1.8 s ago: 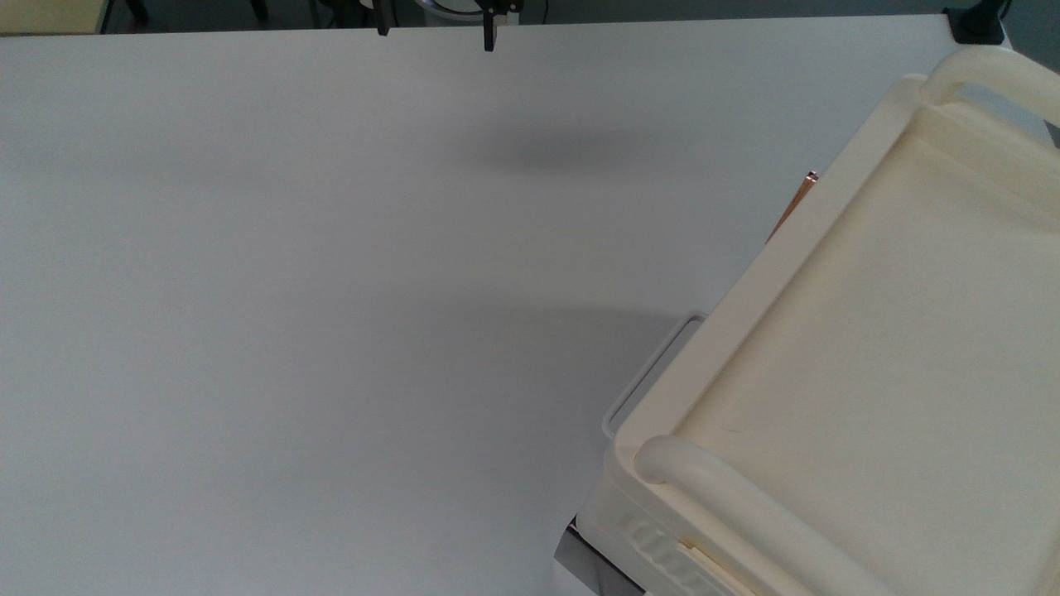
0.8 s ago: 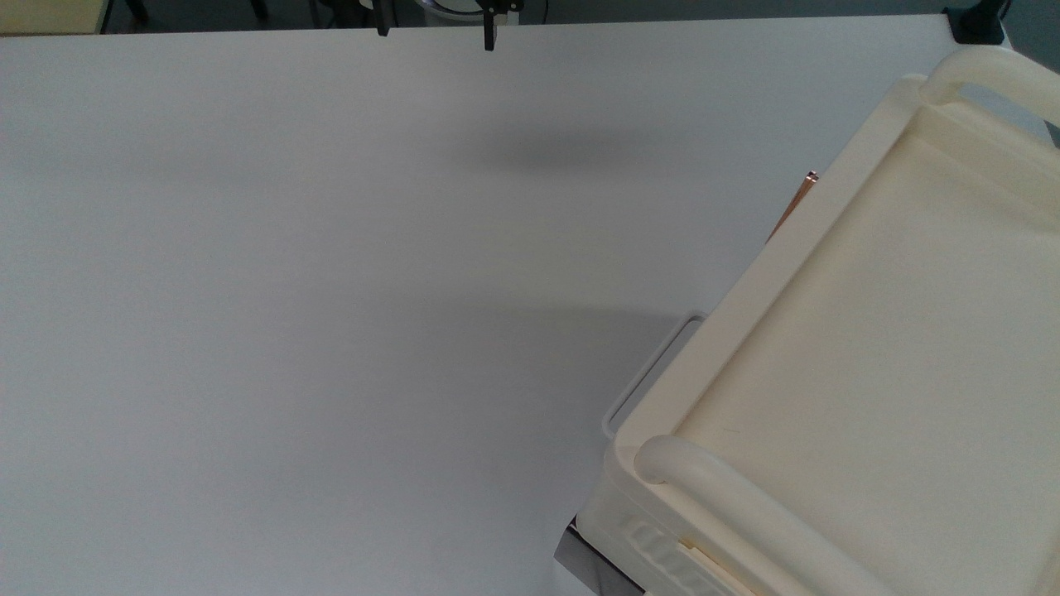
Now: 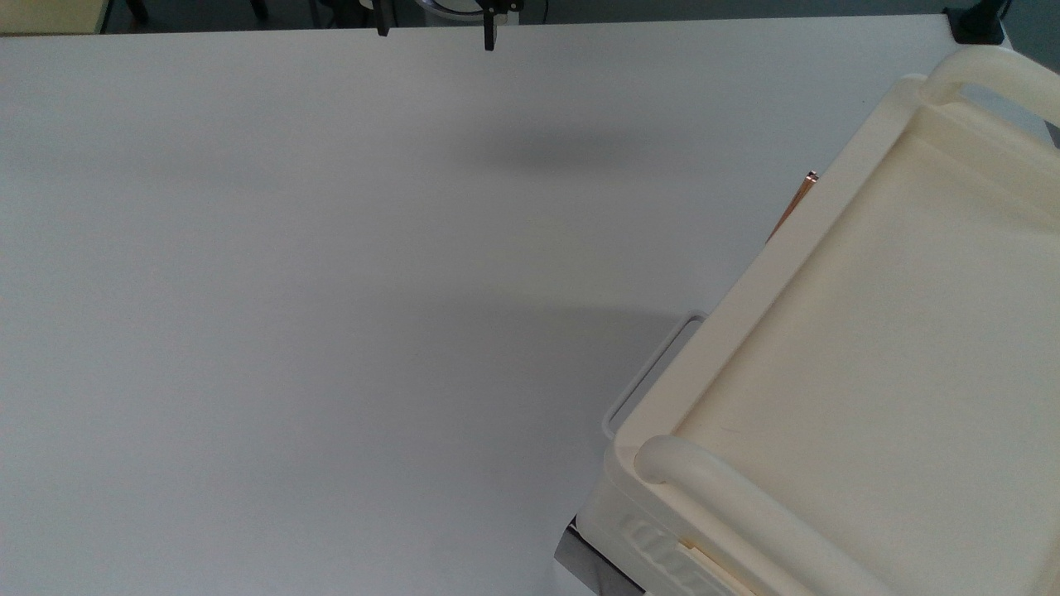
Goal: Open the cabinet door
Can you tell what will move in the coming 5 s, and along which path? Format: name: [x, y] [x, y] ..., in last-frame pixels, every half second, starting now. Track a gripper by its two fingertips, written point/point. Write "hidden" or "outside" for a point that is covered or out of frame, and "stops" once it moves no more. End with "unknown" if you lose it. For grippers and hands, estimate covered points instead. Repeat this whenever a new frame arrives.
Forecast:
gripper: [391, 36]/[488, 49] [390, 39]/[488, 45] [426, 42]/[515, 32] [561, 82]/[613, 72] [677, 142]/[728, 126] [734, 153]/[784, 137] [750, 176]/[795, 161] [767, 190]/[805, 177] [777, 191]/[807, 180] [789, 191]/[809, 183] [788, 191]/[808, 184]

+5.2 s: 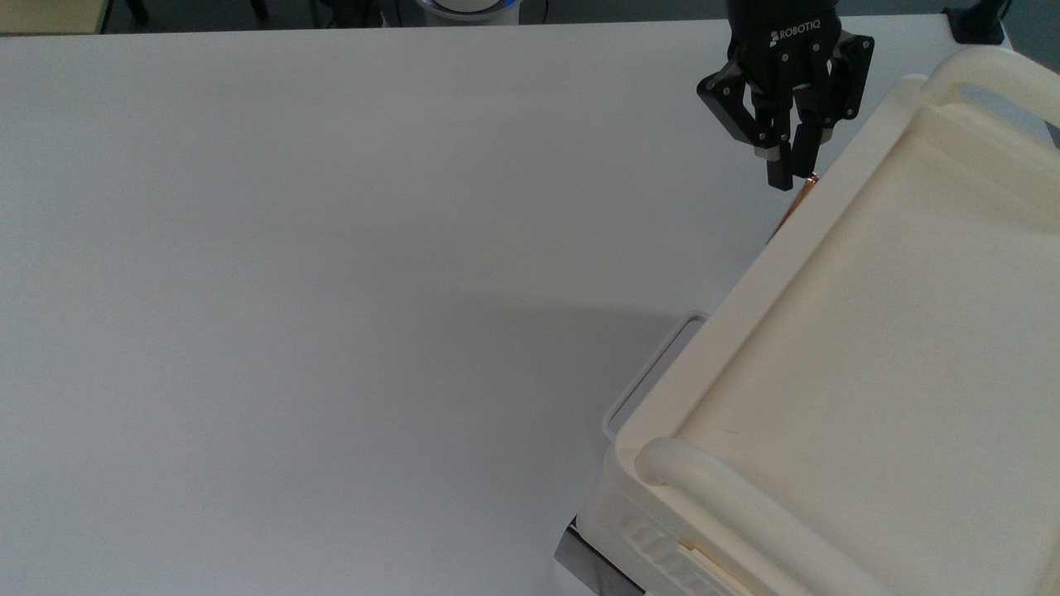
cream cabinet door with copper handle: [755, 281] [755, 281] [755, 281] [755, 281] [755, 281] [755, 281] [754, 283] [740, 289] [707, 289] [653, 289] [554, 325]
gripper: [787, 191]/[806, 185] [750, 190]/[770, 184] [735, 192]/[789, 175] [754, 203]/[808, 184] [786, 200]/[800, 194] [789, 198]/[799, 195] [785, 198]/[796, 194] [774, 200]/[784, 197] [731, 193]/[742, 189] [647, 172]/[658, 170] [471, 191]/[485, 190]

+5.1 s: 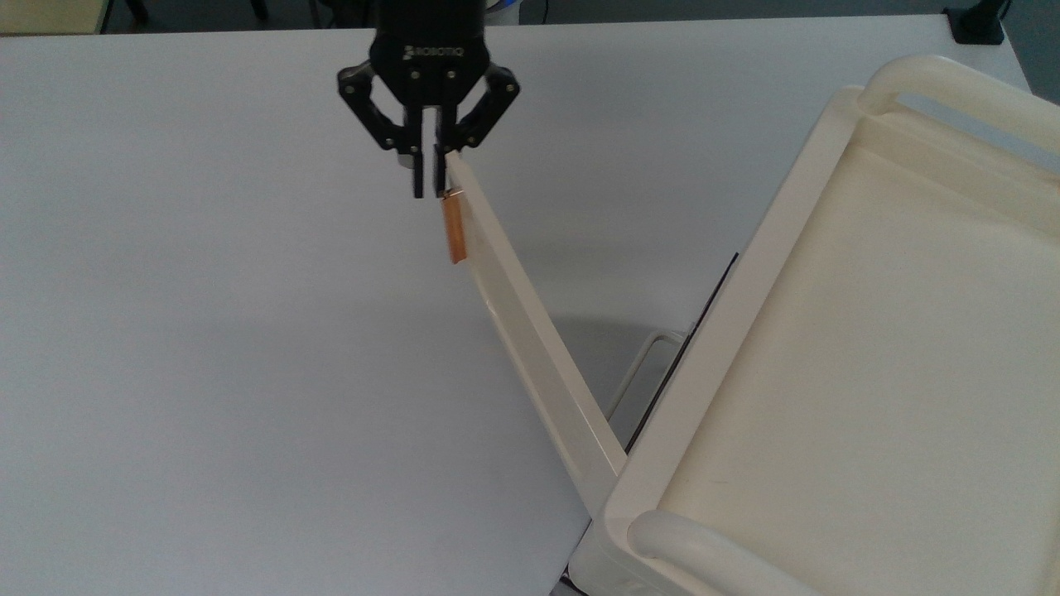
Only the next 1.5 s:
cream cabinet door with copper handle: [532, 334] [474, 372] [444, 400] [441, 406]
gripper: [427, 197]/[443, 196] [232, 182]/[289, 188] [122, 153]/[208, 169] [150, 82]/[254, 103]

